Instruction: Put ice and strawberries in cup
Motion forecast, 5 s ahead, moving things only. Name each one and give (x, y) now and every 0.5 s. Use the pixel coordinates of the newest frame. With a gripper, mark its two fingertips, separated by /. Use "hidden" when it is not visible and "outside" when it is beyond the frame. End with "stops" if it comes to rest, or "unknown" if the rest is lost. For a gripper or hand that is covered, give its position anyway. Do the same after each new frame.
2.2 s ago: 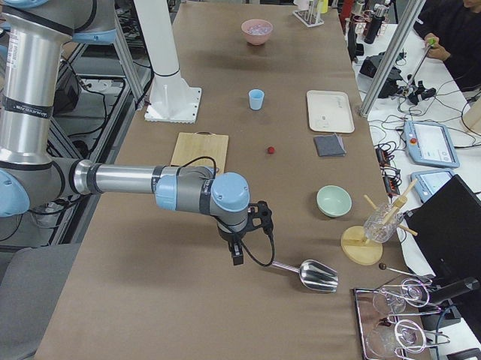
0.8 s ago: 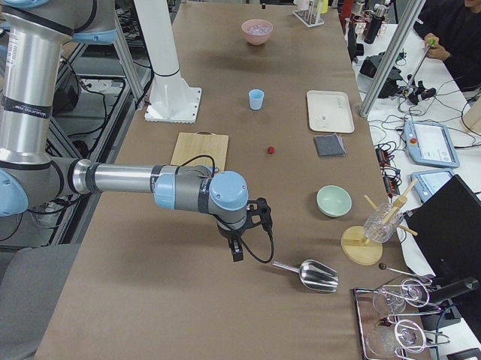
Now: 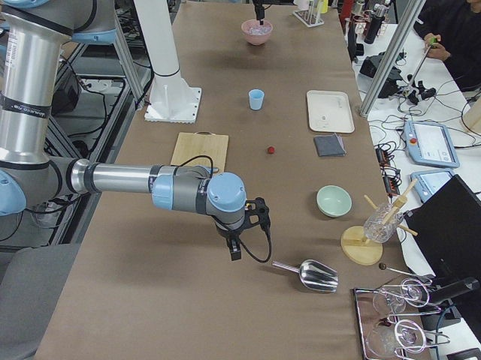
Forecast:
robot's left gripper: (258, 24)/(261, 28) (257, 26)/(261, 30) (254, 30)/(258, 34) (253, 32)/(257, 35) (253, 32)/(257, 36) (253, 34)/(257, 37) (254, 35)/(257, 38) (255, 36)/(256, 38) (253, 33)/(254, 34) (256, 29)/(257, 30) (266, 35)/(268, 36)
robot's right gripper: (229, 227)/(235, 254) (229, 227)/(235, 254) (230, 227)/(235, 254) (238, 222)/(245, 248) (247, 213)/(255, 238) (248, 212)/(256, 237) (247, 212)/(255, 238) (246, 213)/(254, 238) (245, 213)/(253, 239) (251, 209)/(258, 234) (263, 191)/(271, 215)

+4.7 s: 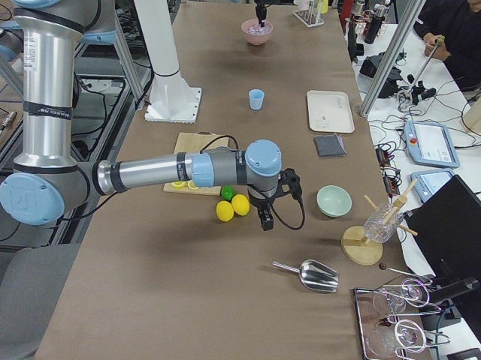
clear ice cube: (262, 26) (264, 41) (266, 56) (263, 70) (258, 84) hidden hidden hidden hidden hidden hidden
robot's left gripper: (260, 30)/(262, 31) (269, 41)/(270, 42) (266, 59)/(267, 61) (261, 78)/(262, 80) (257, 88)/(258, 91) (256, 86)/(257, 92) (264, 60)/(263, 69) (273, 39)/(267, 48) (270, 26)/(262, 33) (266, 18)/(258, 25) (262, 20)/(257, 27)
robot's right gripper: (258, 201)/(265, 226) (267, 184)/(276, 207) (272, 173)/(282, 194) (271, 171)/(281, 192) stops

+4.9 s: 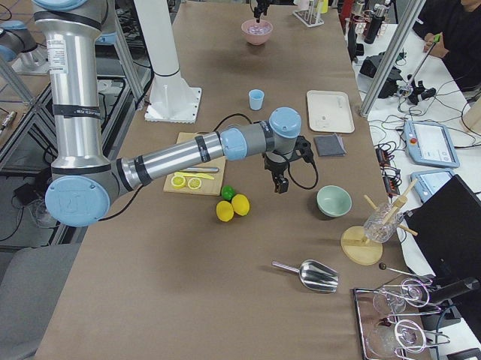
robot's left gripper: (264, 19)/(257, 26) (260, 23)/(255, 29) (258, 27)/(254, 32) (256, 30)/(252, 35) (256, 31)/(252, 35) (255, 31)/(252, 35) (255, 32)/(252, 35) (254, 33)/(252, 36) (253, 33)/(251, 35) (254, 30)/(252, 32) (256, 28)/(255, 30)

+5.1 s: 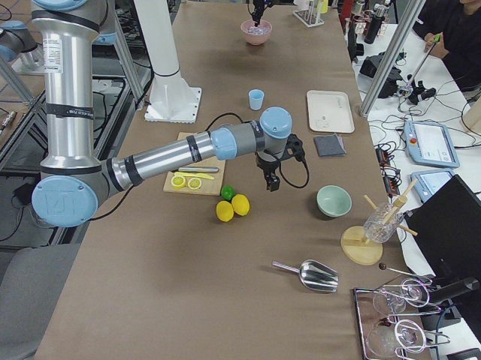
clear ice cube: (256, 25) (263, 42) (265, 58) (260, 73) (255, 88) (253, 92) hidden hidden hidden hidden hidden
robot's left gripper: (257, 28)/(256, 30) (268, 36)/(266, 37) (266, 60)/(265, 62) (258, 77)/(257, 79) (255, 88)/(255, 91) (253, 92)/(253, 94) (254, 92)/(254, 94) (254, 92)/(254, 94) (261, 80)/(261, 89) (269, 57)/(265, 65) (272, 35)/(265, 43)

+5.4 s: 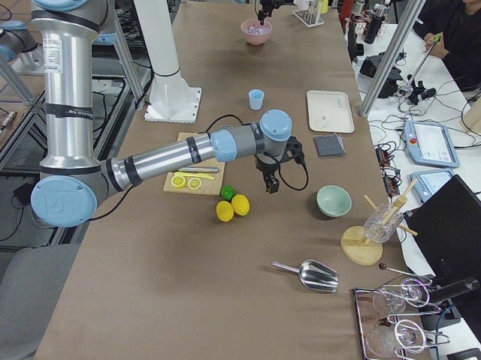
robot's left gripper: (269, 21)/(261, 28) (261, 18)/(257, 26) (256, 21)/(255, 28) (256, 24)/(256, 31) (255, 27)/(255, 33) (254, 28)/(254, 32) (252, 29)/(252, 33) stops

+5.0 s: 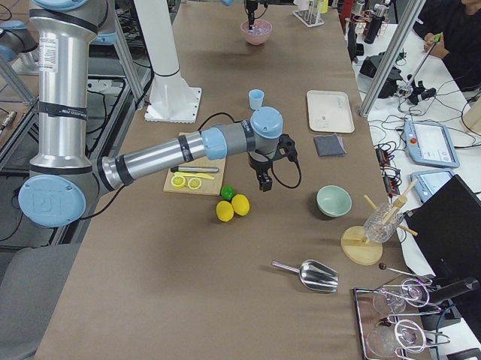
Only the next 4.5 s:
clear ice cube: (250, 29) (253, 26) (255, 25) (258, 43) (261, 61) (263, 78) (260, 83) (258, 87) (256, 90) hidden
robot's left gripper: (249, 31)/(250, 33) (249, 27)/(250, 29) (256, 26)/(256, 27) (268, 37)/(268, 39) (268, 58)/(268, 60) (261, 79)/(261, 81) (257, 89)/(258, 91) (254, 87)/(255, 94) (259, 76)/(259, 85) (268, 54)/(266, 63)
robot's right gripper: (253, 167)/(262, 189) (253, 168)/(261, 190) (252, 168)/(261, 190) (252, 168)/(261, 190) (254, 167)/(263, 189) (254, 166)/(263, 188) (254, 166)/(263, 188) (254, 166)/(263, 188) (256, 162)/(266, 182) (264, 142)/(271, 159)

